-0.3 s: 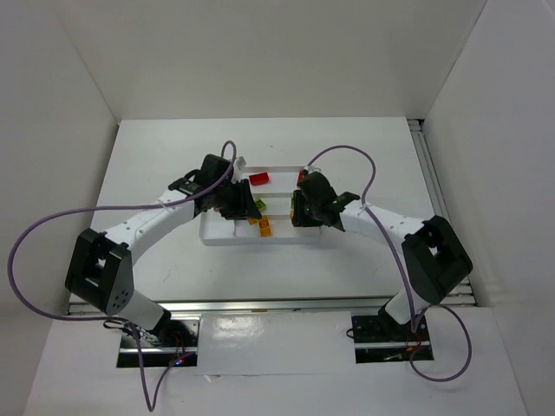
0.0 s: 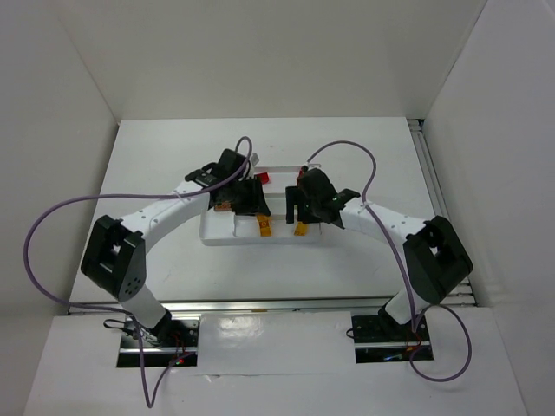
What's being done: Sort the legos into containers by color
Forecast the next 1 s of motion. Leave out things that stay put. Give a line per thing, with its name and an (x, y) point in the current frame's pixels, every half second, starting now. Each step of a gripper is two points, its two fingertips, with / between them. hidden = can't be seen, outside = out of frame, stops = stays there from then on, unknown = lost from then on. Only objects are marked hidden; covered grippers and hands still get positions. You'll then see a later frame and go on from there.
small orange lego: (261, 216) (279, 224) (277, 232)
robot's left gripper: (258, 214)/(268, 213) (274, 222)/(287, 223) (263, 206)/(290, 208)
robot's right gripper: (288, 218)/(311, 217) (327, 194)/(355, 200) (346, 199)/(375, 208)

